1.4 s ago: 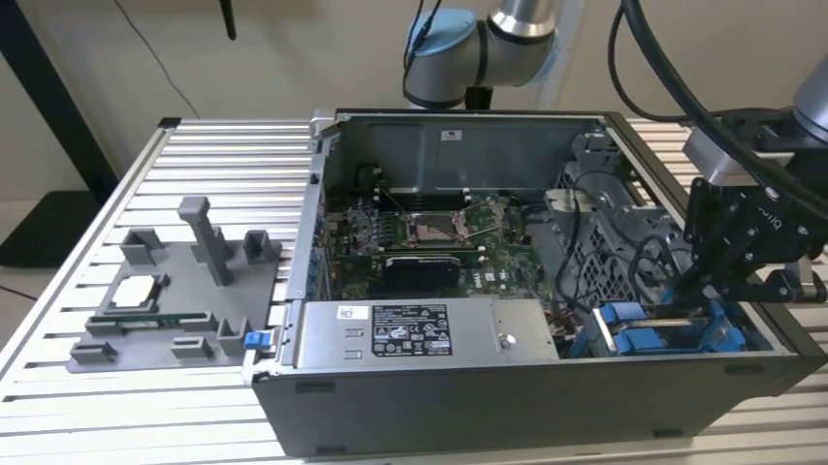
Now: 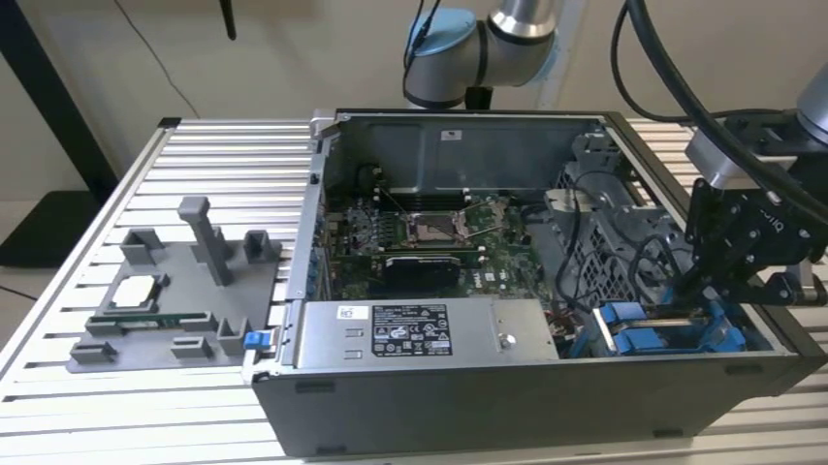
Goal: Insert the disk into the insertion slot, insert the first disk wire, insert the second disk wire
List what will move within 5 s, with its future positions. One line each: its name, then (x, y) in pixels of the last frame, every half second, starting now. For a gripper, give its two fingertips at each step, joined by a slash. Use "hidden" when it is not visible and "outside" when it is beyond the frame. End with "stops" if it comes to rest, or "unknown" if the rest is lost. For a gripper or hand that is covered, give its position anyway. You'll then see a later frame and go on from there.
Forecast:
gripper: (687, 297)/(687, 297) (686, 295)/(686, 295) (687, 296)/(687, 296) (689, 299)/(689, 299) (689, 299)/(689, 299) (689, 300)/(689, 300) (687, 302)/(687, 302) (686, 303)/(686, 303) (674, 258)/(718, 338) (679, 249)/(725, 329) (685, 239)/(733, 320)

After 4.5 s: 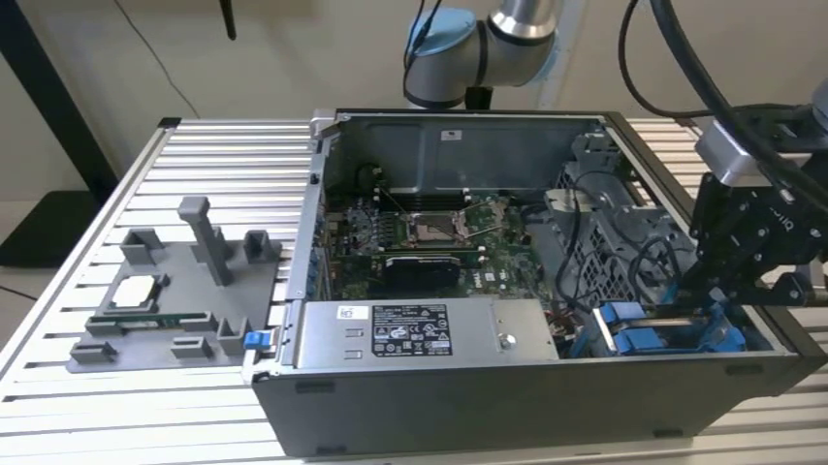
gripper: (679, 249)/(725, 329) (685, 239)/(733, 320) (686, 236)/(735, 317) (689, 232)/(738, 314) (691, 230)/(742, 311) (701, 227)/(753, 307) (706, 220)/(759, 299) (704, 213)/(755, 289) (704, 213)/(755, 288) (701, 217)/(751, 292) (701, 220)/(750, 295)

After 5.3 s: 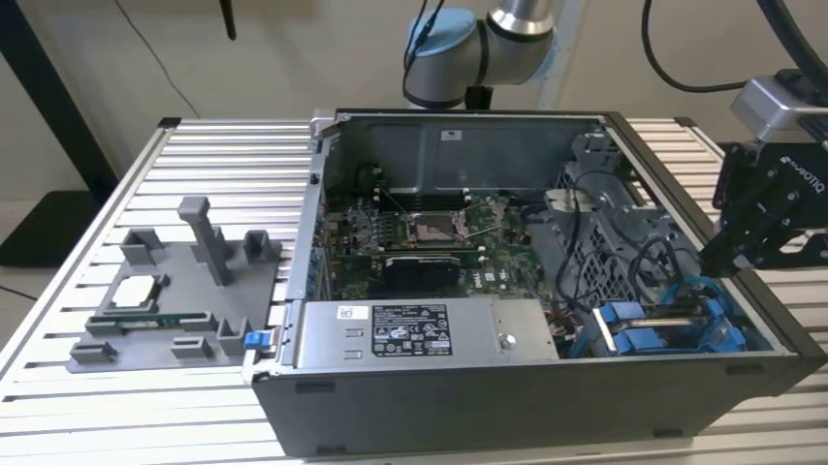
gripper: (700, 222)/(749, 297) (712, 266)/(712, 266) (712, 267)/(712, 267) (714, 264)/(714, 264) (710, 257)/(710, 257) (700, 252)/(700, 252) (684, 250)/(684, 250) (668, 253)/(668, 253) (668, 256)/(668, 256) stops

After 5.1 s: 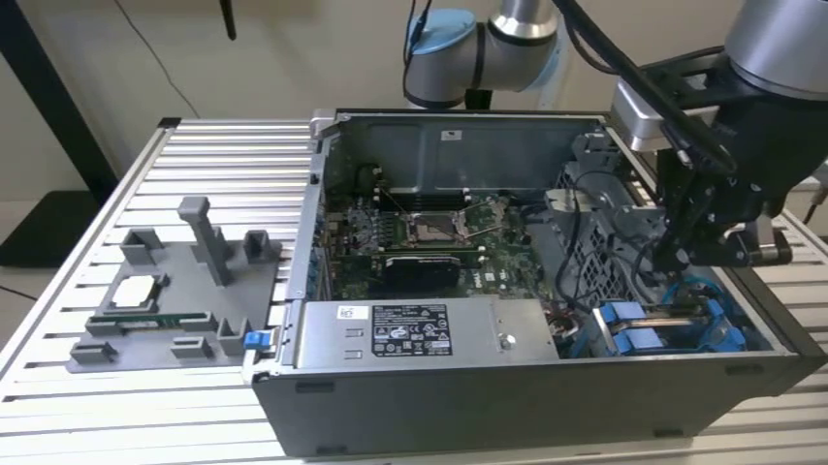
gripper: (667, 261)/(667, 261) (665, 262)/(665, 262) (665, 263)/(665, 263) (664, 264)/(664, 264) (663, 266)/(663, 266) (662, 268)/(662, 268) (660, 271)/(660, 271) (657, 274)/(657, 274) (657, 281)/(657, 281) (658, 287)/(658, 287) (664, 290)/(664, 290)

